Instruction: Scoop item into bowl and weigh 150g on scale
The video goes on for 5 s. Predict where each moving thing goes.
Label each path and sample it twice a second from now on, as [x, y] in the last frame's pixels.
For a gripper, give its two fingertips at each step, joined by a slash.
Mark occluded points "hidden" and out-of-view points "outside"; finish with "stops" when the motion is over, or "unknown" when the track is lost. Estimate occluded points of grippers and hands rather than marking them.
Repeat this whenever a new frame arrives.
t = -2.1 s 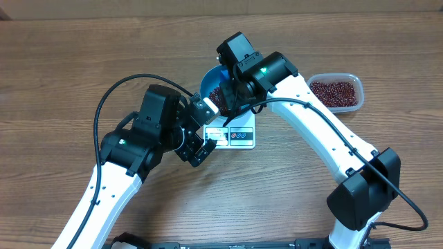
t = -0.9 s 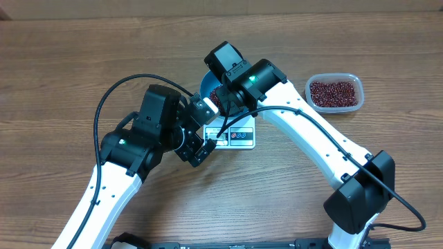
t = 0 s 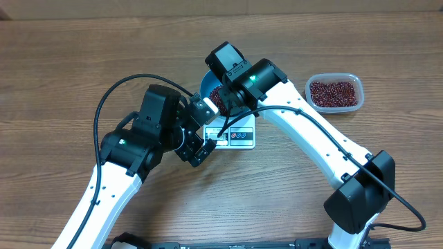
blue measuring scoop: hidden hidden hidden hidden [337, 81] [340, 83] [343, 87] [349, 93] [347, 94] stops
robot's right gripper: [243, 95]/[244, 95] [240, 91]/[240, 91] [255, 69]/[255, 69] [307, 79]/[307, 79] [339, 78]/[339, 78] [342, 78]/[342, 78] [337, 84]/[337, 84] [345, 95]/[345, 95] [341, 93]/[341, 93] [340, 98]/[340, 98] [340, 97]/[340, 97]

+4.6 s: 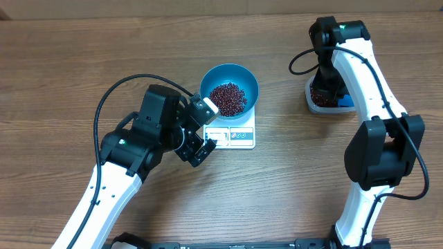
blue measuring scoop: [345, 96] [345, 96] [343, 97] [339, 97] [335, 97] [331, 97] stops
robot's right gripper: [341, 98]/[341, 98] [340, 97]/[340, 97] [338, 102]/[338, 102] [333, 101]/[333, 101] [329, 102]/[329, 102] [321, 102]/[321, 102] [314, 101]/[314, 101] [314, 101]/[314, 101] [317, 98]/[317, 98] [317, 98]/[317, 98] [322, 96]/[322, 96]

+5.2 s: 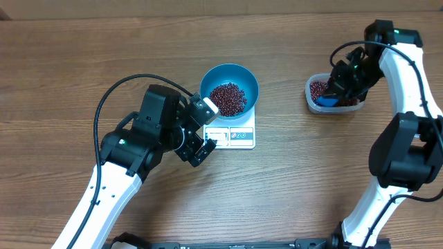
blue measuring scoop: [330, 95] [334, 93] [334, 93] [334, 92] [336, 92] [337, 90] [333, 85] [333, 76] [328, 64] [302, 53] [273, 53]
robot's right gripper: [326, 95]/[326, 95] [335, 95]/[335, 95] [334, 95]/[334, 95] [332, 93]/[332, 93] [346, 96]/[346, 96] [347, 96]/[347, 96] [341, 89]/[342, 89] [347, 82]/[347, 82] [341, 74]/[341, 74] [317, 55]/[317, 55] [276, 65]/[276, 65]

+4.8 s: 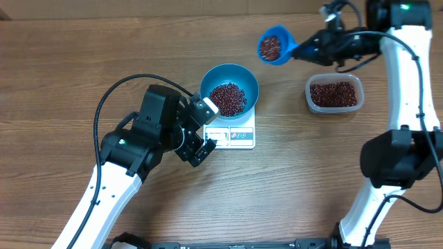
blue measuring scoop: [280, 46] [262, 64] [244, 82] [245, 83] [247, 85] hidden hidden hidden hidden hidden hidden
robot's right gripper: [291, 56]/[291, 56] [261, 77]/[261, 77] [252, 85]/[252, 85] [251, 85]/[251, 85] [250, 85]/[250, 85] [245, 86]/[245, 86] [245, 85]/[245, 85] [243, 85]/[243, 85] [243, 84]/[244, 84] [243, 83]/[243, 83] [249, 82]/[249, 82]

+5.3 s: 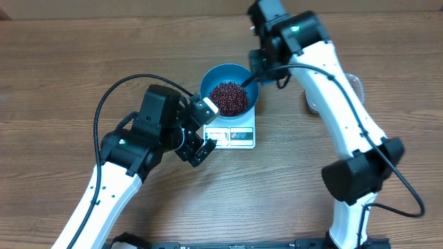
blue measuring scoop: [267, 75] hidden [347, 85] [340, 95] [341, 95] [341, 95] [336, 96] [329, 96] [324, 96] stops
robot's right gripper: [270, 72]/[270, 72] [328, 70]/[328, 70] [340, 84]/[340, 84] [335, 92]/[335, 92] [338, 89]/[338, 89] [336, 95]/[336, 95] [328, 98]/[328, 98] [319, 99]/[319, 99] [315, 98]/[315, 98] [316, 97]/[316, 97] [318, 96]/[318, 96]

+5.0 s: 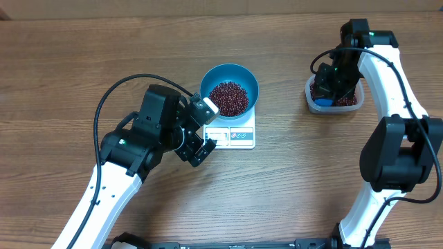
blue measuring scoop: [325, 95] [328, 95] [333, 93] [333, 93] [335, 93] [336, 93] [335, 92] [336, 85] [335, 72] [319, 64] [285, 65]
robot's right gripper: [318, 96]/[318, 96] [324, 95]/[324, 95] [333, 95]/[333, 95] [333, 95]/[333, 95] [339, 96]/[339, 96] [341, 95]/[341, 95] [340, 96]/[340, 96] [344, 89]/[344, 89] [346, 74]/[346, 74] [330, 68]/[330, 68] [287, 71]/[287, 71]

